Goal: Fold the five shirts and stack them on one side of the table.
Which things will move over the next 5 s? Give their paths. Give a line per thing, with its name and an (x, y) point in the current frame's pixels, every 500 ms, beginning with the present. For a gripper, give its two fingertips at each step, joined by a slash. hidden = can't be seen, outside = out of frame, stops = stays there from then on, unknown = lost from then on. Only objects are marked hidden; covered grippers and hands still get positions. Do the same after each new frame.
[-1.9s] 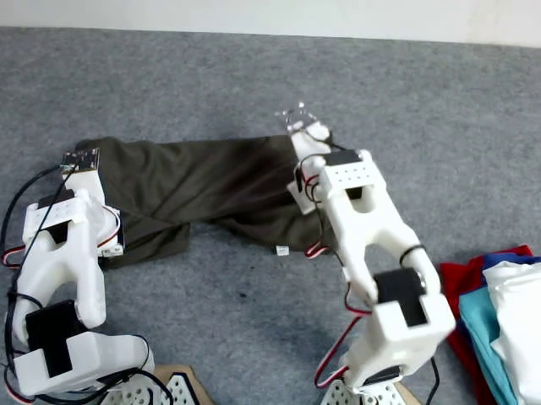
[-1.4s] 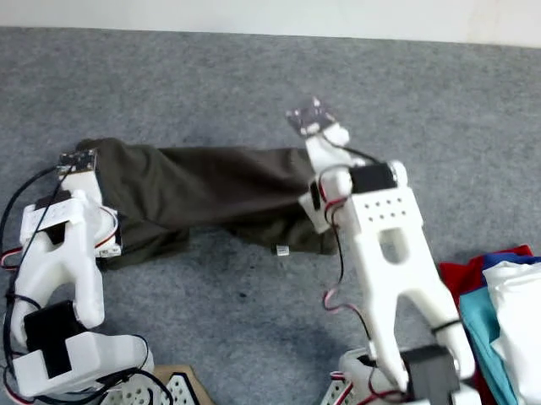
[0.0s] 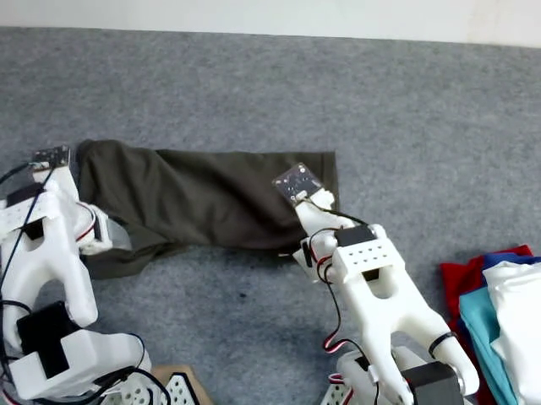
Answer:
dark olive shirt: (202, 204) (202, 204) (203, 202) (204, 201) (197, 206) (189, 213) (186, 216) stops
left gripper: (85, 242)/(131, 249) (82, 253)/(120, 255) (93, 241)/(122, 242) (104, 234)/(108, 234) (90, 245)/(94, 245) (79, 261)/(84, 262) (70, 266)/(127, 291) (57, 270)/(126, 301) (65, 287)/(136, 311) (55, 300)/(126, 311) (57, 298)/(106, 315)

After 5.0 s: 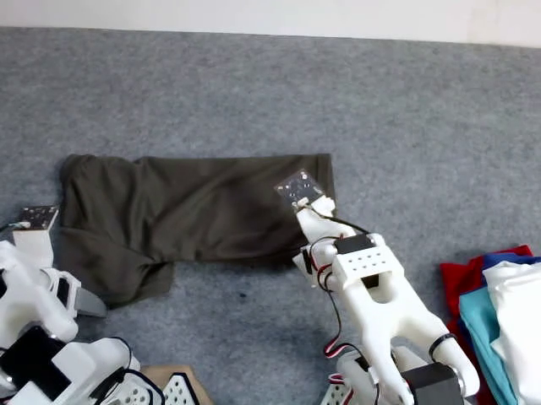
dark olive shirt: (186, 217) (186, 216) (187, 215) (191, 210) (198, 202) (200, 198) (200, 195) (200, 195) (200, 195) (200, 195) (205, 193)
left gripper: (57, 298)/(106, 315) (79, 289)/(85, 292) (68, 278)/(74, 280) (69, 232)/(74, 234) (85, 179)/(90, 180) (93, 162)/(103, 166) (96, 156)/(130, 171) (92, 148)/(135, 162) (80, 184)/(132, 205) (99, 205)/(152, 222) (112, 186)/(118, 187)

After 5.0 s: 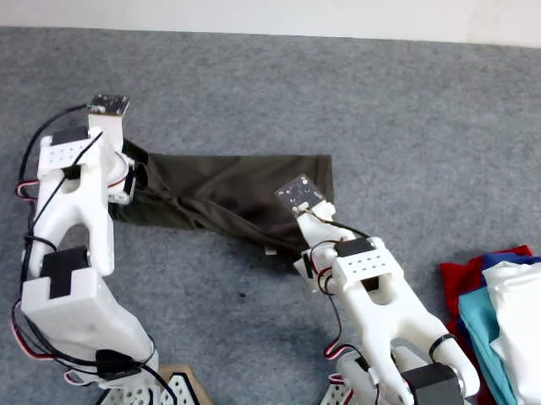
dark olive shirt: (205, 193) (206, 192) (212, 191) (204, 192) (201, 192) (200, 192) (200, 193) (198, 195) stops
left gripper: (112, 186)/(118, 187) (112, 177)/(117, 178) (122, 165)/(127, 166) (87, 179)/(92, 180) (125, 172)/(130, 174) (146, 160)/(151, 162) (148, 160)/(153, 161) (137, 193)/(142, 195) (114, 204)/(119, 206) (114, 220)/(119, 222) (111, 208)/(116, 209)
right gripper: (322, 250)/(317, 252) (322, 250)/(317, 252) (322, 250)/(317, 252) (322, 250)/(317, 252) (322, 250)/(317, 252) (322, 250)/(317, 252) (322, 250)/(317, 252) (322, 250)/(317, 252) (322, 250)/(317, 252) (322, 250)/(317, 252) (325, 219)/(320, 219)

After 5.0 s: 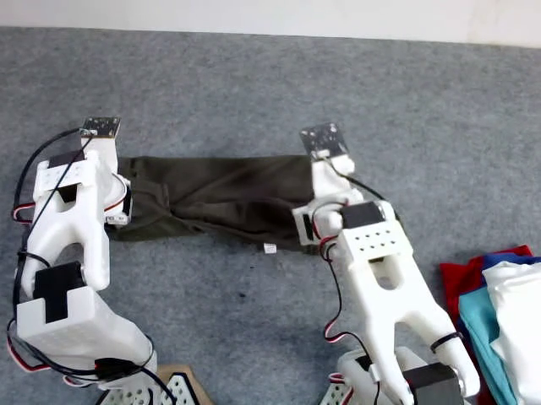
dark olive shirt: (196, 198) (196, 198) (197, 198) (197, 198) (199, 198) (246, 197) (281, 191) (249, 188) (221, 190) (217, 189) (215, 187)
left gripper: (111, 208)/(116, 209) (111, 208)/(116, 209) (111, 208)/(116, 209) (111, 208)/(116, 209) (113, 201)/(118, 202) (105, 183)/(110, 183) (90, 179)/(96, 178) (75, 184)/(80, 184) stops
right gripper: (325, 219)/(320, 219) (327, 210)/(322, 210) (328, 201)/(323, 201) (329, 193)/(324, 193) (333, 190)/(328, 190) (381, 184)/(376, 183) (383, 160)/(378, 159) (266, 150)/(261, 152) (184, 167)/(179, 170) (178, 167)/(173, 170) (178, 166)/(173, 169)

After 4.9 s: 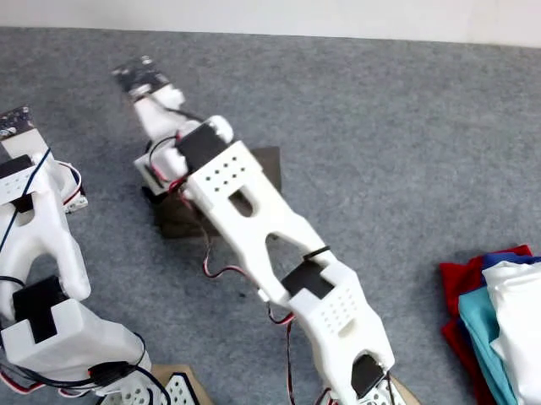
dark olive shirt: (215, 187) (215, 188) (214, 190) (213, 193) (212, 196) (211, 202) (210, 202) (210, 202) (210, 202) (207, 200) (217, 194)
left gripper: (72, 186)/(77, 186) (73, 186)/(79, 185) (75, 186)/(80, 185) (75, 186)/(80, 185) (76, 186)/(81, 185) (76, 186)/(81, 185) (76, 186)/(81, 185) (118, 154)/(123, 154) (144, 164)/(149, 164) (144, 165)/(149, 165) (117, 161)/(122, 161)
right gripper: (173, 166)/(168, 170) (198, 166)/(193, 168) (202, 176)/(197, 178) (175, 203)/(171, 206) (173, 204)/(169, 208) (174, 228)/(168, 239) (228, 165)/(223, 167) (258, 178)/(253, 180) (267, 187)/(256, 190) (262, 183)/(256, 184) (270, 168)/(265, 169)

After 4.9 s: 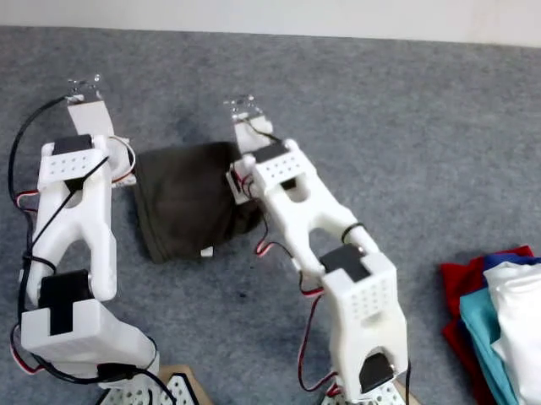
dark olive shirt: (201, 198) (278, 176) (353, 164) (417, 196) (481, 228) (532, 256) (532, 272) (531, 288) (531, 298) (535, 300) (535, 300)
right gripper: (256, 171)/(251, 173) (327, 154)/(322, 155) (383, 140)/(378, 140) outside outside outside outside outside outside outside (512, 240)/(509, 235)

